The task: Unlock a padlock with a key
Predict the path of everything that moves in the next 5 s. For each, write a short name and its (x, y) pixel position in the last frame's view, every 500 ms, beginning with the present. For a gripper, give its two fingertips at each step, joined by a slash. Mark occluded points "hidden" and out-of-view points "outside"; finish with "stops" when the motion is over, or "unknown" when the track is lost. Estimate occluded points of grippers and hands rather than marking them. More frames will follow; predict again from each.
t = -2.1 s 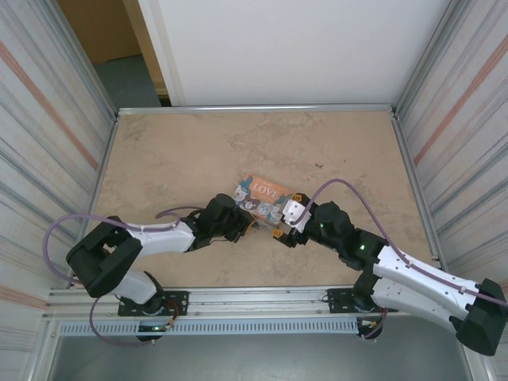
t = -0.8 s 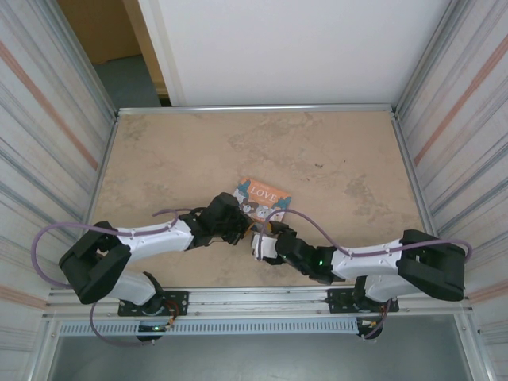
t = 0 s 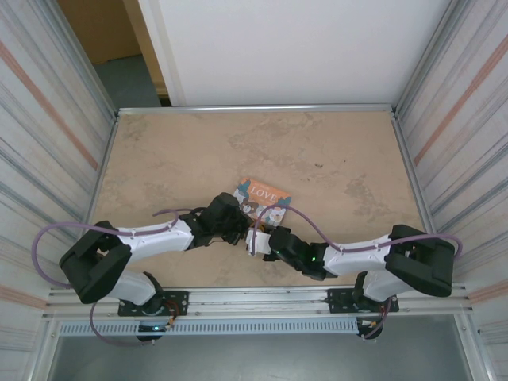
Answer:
orange LOVE tin box: (262, 202) (262, 202) (263, 202) (264, 198) (263, 197) (263, 196) (266, 194) (274, 193) stops
small blue padlock: (254, 226) (254, 226) (254, 225) (255, 223) (256, 221) (257, 220) (262, 217) (276, 215) (277, 217) stops
small silver key: hidden hidden hidden hidden hidden hidden (266, 222) (280, 221) (281, 225) stops
robot's left gripper: (251, 221)/(252, 220) (251, 222)/(252, 220) (251, 222)/(252, 220) (252, 218)/(253, 216) (253, 217)/(254, 215) (255, 220)/(258, 215) (237, 222)/(245, 211) (221, 214)/(231, 204) (216, 211)/(227, 202) (213, 211)/(224, 201) (211, 211)/(222, 202)
robot's right gripper: (258, 234)/(260, 228) (257, 232)/(258, 229) (257, 231)/(257, 231) (258, 225)/(258, 225) (259, 225)/(259, 225) (261, 224)/(261, 224) (267, 222)/(267, 222) (281, 221)/(281, 221) (282, 226)/(282, 226) (283, 230)/(283, 230) (281, 230)/(286, 230)

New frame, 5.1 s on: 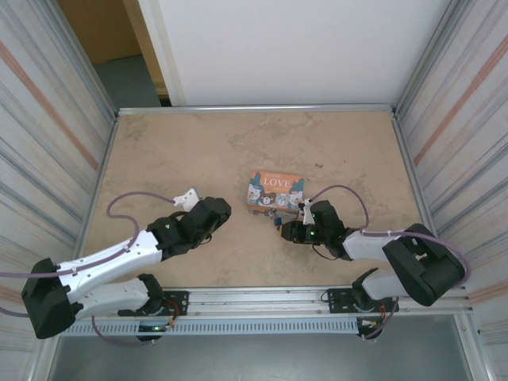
orange LOVE tin box: (275, 193) (275, 193) (275, 193) (275, 193) (272, 192) (256, 198) stops
robot's left gripper: (210, 211)/(221, 201) (210, 203)/(228, 193) (229, 195)/(246, 187) (244, 196)/(260, 189) (247, 200)/(264, 194) (236, 216)/(254, 210) (229, 208)/(247, 201) (222, 202)/(239, 197) (237, 194)/(250, 190) (244, 198)/(255, 195) (243, 202)/(254, 198)
robot's right gripper: (281, 230)/(287, 231) (287, 225)/(306, 225) (295, 205)/(314, 210) (285, 198)/(305, 208) (276, 196)/(298, 200) (258, 195)/(280, 195) (276, 188)/(297, 190) (287, 203)/(307, 203) (280, 215)/(297, 215) (274, 220)/(291, 220) (273, 222)/(289, 222)

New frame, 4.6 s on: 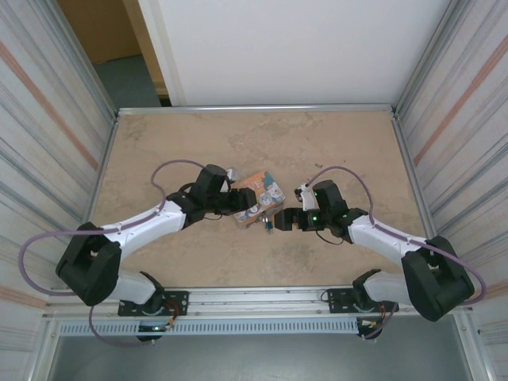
robot's right gripper: (274, 221)/(290, 221) (272, 221)/(288, 221) (273, 219)/(287, 220) (273, 220)/(284, 220) (270, 217)/(282, 215) (266, 220)/(277, 217) (262, 218)/(273, 215) (260, 219)/(269, 216) (260, 218)/(267, 216) (261, 219)/(266, 217) (265, 220)/(265, 220)

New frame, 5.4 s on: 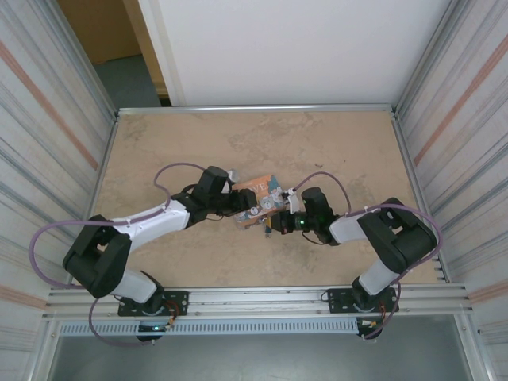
small blue padlock: (268, 229) (269, 224) (270, 219) (276, 211) (279, 206) (293, 201) (301, 209) (305, 220) (309, 231) (308, 239) (305, 246)
small silver key: (268, 236) (268, 230) (268, 225) (272, 218) (274, 214) (289, 208) (297, 216) (303, 228) (307, 239) (308, 247) (305, 254)
robot's left gripper: (245, 202)/(256, 198) (248, 205)/(259, 201) (249, 205)/(260, 202) (248, 207)/(259, 203) (247, 208)/(258, 204) (230, 198)/(243, 194) (194, 203)/(212, 197) (173, 212)/(197, 204) (167, 217)/(191, 208) (164, 218)/(190, 209) (163, 219)/(188, 210)
robot's right gripper: (268, 220)/(268, 220) (271, 216)/(271, 216) (272, 211)/(272, 211) (281, 204)/(281, 204) (283, 200)/(283, 200) (298, 193)/(298, 193) (303, 191)/(303, 191) (306, 207)/(306, 207) (310, 224)/(310, 224) (310, 234)/(310, 234) (305, 239)/(305, 239)

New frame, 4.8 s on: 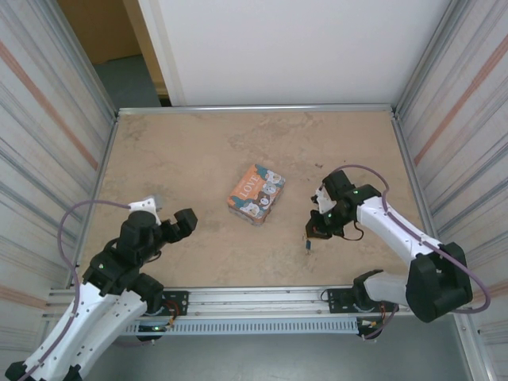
small blue padlock: (308, 244) (300, 248) (294, 247) stops
small silver key: (308, 252) (300, 256) (296, 255) stops
robot's right gripper: (308, 237)/(308, 237) (299, 242)/(300, 242) (294, 240)/(294, 240) (293, 240)/(294, 240) (293, 239)/(296, 239) (287, 229)/(300, 229) (287, 215)/(311, 216) (290, 208)/(314, 209) (304, 195)/(328, 197) (322, 191)/(349, 192) (339, 185)/(368, 190)

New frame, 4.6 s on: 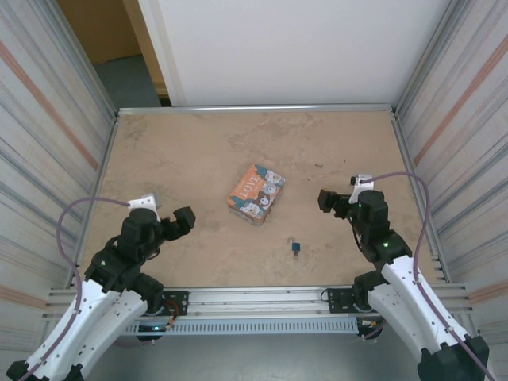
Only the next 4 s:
robot's left gripper: (158, 216)/(185, 208) (158, 216)/(185, 208) (159, 216)/(185, 208) (153, 215)/(181, 206) (145, 209)/(175, 201) (132, 194)/(163, 187) (137, 191)/(166, 186) (142, 182)/(170, 180) (148, 174)/(175, 173)
robot's right gripper: (326, 190)/(354, 192) (341, 185)/(370, 191) (341, 187)/(369, 191) (332, 185)/(359, 186) (335, 182)/(362, 181) (340, 172)/(366, 174) stops

